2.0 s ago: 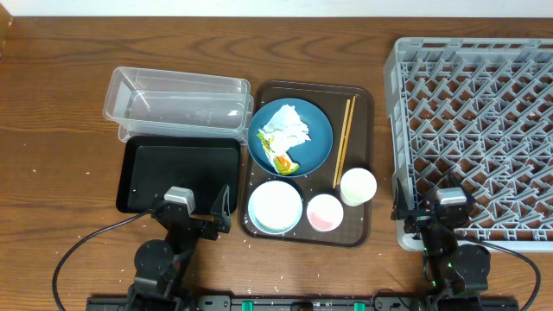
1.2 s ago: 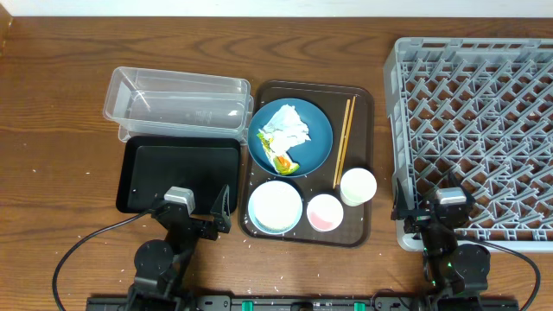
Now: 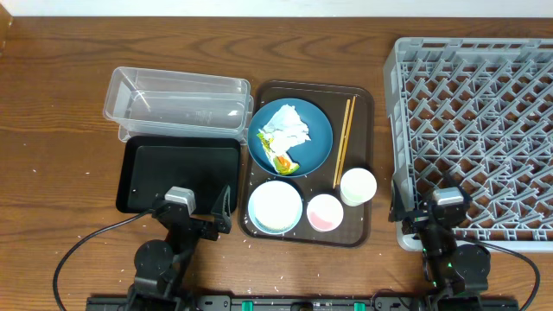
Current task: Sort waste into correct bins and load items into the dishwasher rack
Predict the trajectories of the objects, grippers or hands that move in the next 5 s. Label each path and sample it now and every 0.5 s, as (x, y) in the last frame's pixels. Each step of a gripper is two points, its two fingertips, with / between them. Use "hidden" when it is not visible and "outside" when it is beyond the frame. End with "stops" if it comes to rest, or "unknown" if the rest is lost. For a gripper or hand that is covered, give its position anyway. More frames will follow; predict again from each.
pink cup: (325, 213) (325, 213) (325, 213) (325, 213) (325, 213) (316, 214) (307, 154) (305, 125) (300, 129) (395, 117) (469, 176)
robot's left gripper: (187, 179)/(228, 187) (196, 169)/(236, 182) (231, 138)/(268, 142) (272, 189)/(310, 202) (303, 192)/(322, 204) (302, 205)/(303, 205) (272, 128)/(273, 128) (283, 124)/(283, 124) (283, 126)/(283, 126) (277, 120)/(286, 119) (277, 120)/(286, 119)
robot's right gripper: (394, 180)/(441, 173) (387, 187)/(431, 177) (393, 145)/(439, 143) (400, 141)/(443, 152) (401, 145)/(444, 159) (401, 145)/(444, 159) (375, 141)/(410, 139) (323, 157)/(334, 120) (310, 150)/(316, 126) (406, 130)/(426, 131) (465, 174)/(488, 190)

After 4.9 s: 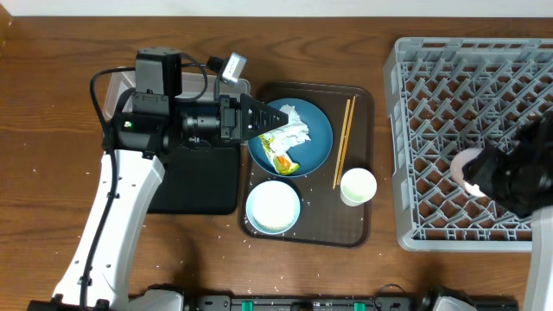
pink cup: (472, 171) (457, 195) stops
pale green cup: (358, 187) (358, 187) (358, 187) (358, 187) (350, 174) (338, 153) (326, 132) (316, 124) (380, 121) (441, 132) (469, 153)
robot's left gripper: (277, 120)/(286, 119) (277, 121)/(287, 120) (309, 153)/(339, 164) (333, 176)/(349, 186) (338, 179)/(347, 185) (335, 166)/(336, 167) (304, 118)/(304, 118) (306, 125)/(306, 125) (303, 122)/(307, 122) stops
robot's right gripper: (467, 170)/(491, 186) (450, 174)/(485, 199) (444, 139)/(478, 161) (438, 143)/(470, 164) (437, 144)/(469, 165) (433, 145)/(466, 164) (365, 142)/(387, 122) (323, 146)/(336, 123) (355, 135)/(369, 124) (528, 171)/(544, 193) (514, 175)/(528, 201)

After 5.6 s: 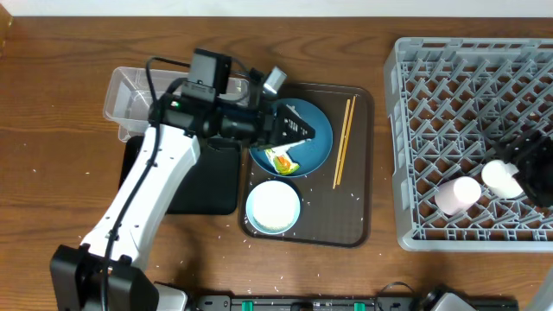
light blue bowl: (273, 207) (273, 207) (273, 207) (273, 207) (273, 207) (273, 207) (274, 204) (257, 187) (216, 156) (194, 149) (192, 148)
white rice: (274, 206) (274, 206) (274, 206) (274, 206) (274, 206) (274, 206) (275, 202) (256, 187) (213, 162) (187, 173) (182, 179)
robot's left gripper: (301, 137)/(315, 135) (296, 152)/(316, 156) (285, 151)/(307, 157) (282, 153)/(305, 159) (268, 172)/(294, 179) (293, 202)/(314, 212) (300, 210)/(305, 212) (295, 179)/(296, 179) (223, 140)/(223, 140) (189, 137)/(189, 137) (188, 137)/(188, 137)
robot's right gripper: (496, 144)/(517, 172) (502, 156)/(510, 165) (501, 161)/(501, 161) (537, 186)/(538, 187) (515, 136)/(530, 155) (488, 129)/(510, 150) (487, 129)/(509, 151) stops

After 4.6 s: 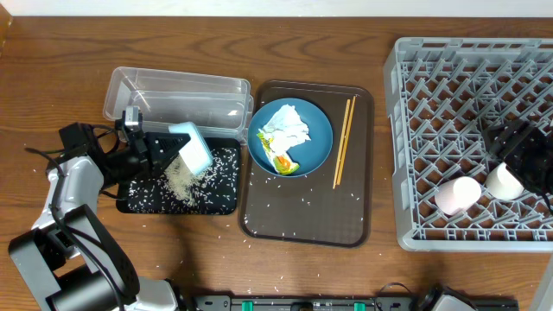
light blue bowl: (191, 148) (192, 148) (193, 152) (204, 156) (217, 160) (248, 177) (283, 198) (293, 203) stops
yellow-green snack wrapper: (277, 153) (277, 153) (277, 153) (277, 153) (277, 153) (278, 152) (278, 149) (278, 149) (278, 149) (284, 145) (293, 141)
robot's left gripper: (188, 137)/(188, 136) (188, 137)/(188, 136) (190, 142)/(190, 142) (196, 144)/(196, 144) (226, 154)/(227, 154) (285, 182)/(286, 182) (309, 207)/(312, 209) (308, 174)/(335, 186) (288, 121)/(313, 131) (300, 137)/(301, 138) (270, 87)/(271, 87)

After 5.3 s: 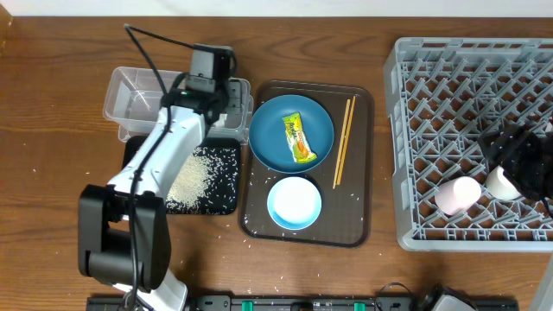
yellow-green snack wrapper: (298, 138) (298, 138) (306, 138) (285, 109) (232, 99) hidden (203, 105) stops
robot's left gripper: (215, 89)/(235, 91) (259, 103)/(285, 110) (283, 142)/(306, 146) (297, 136)/(298, 136) (223, 98)/(225, 97) (209, 104)/(233, 98) (285, 136)/(307, 147) (260, 133)/(296, 153) (230, 137)/(275, 160) (161, 128)/(212, 135) (157, 166)/(206, 170)
robot's right gripper: (480, 139)/(503, 161) (479, 140)/(502, 163) (477, 143)/(500, 166) (476, 144)/(499, 167) (476, 144)/(499, 167) (471, 144)/(494, 166) (446, 144)/(474, 160) (440, 142)/(479, 165) stops

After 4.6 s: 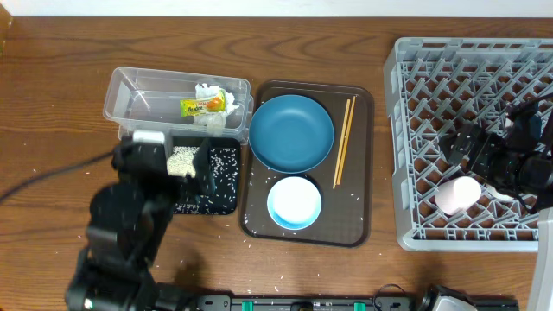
light blue bowl: (294, 203) (294, 203) (294, 203) (294, 203) (294, 203) (299, 198) (323, 175) (347, 151) (488, 93) (516, 93) (493, 91)
robot's left gripper: (155, 137)/(208, 143) (160, 169)/(208, 173) (172, 177)/(215, 181) stops
robot's right gripper: (441, 142)/(480, 165) (441, 142)/(480, 165) (441, 142)/(480, 165) (441, 142)/(480, 165) (417, 117)/(446, 130) (305, 158)/(342, 153) (309, 205)/(315, 203) (362, 160)/(362, 160) (511, 116)/(511, 116) (531, 101)/(531, 101) (465, 121)/(493, 120)

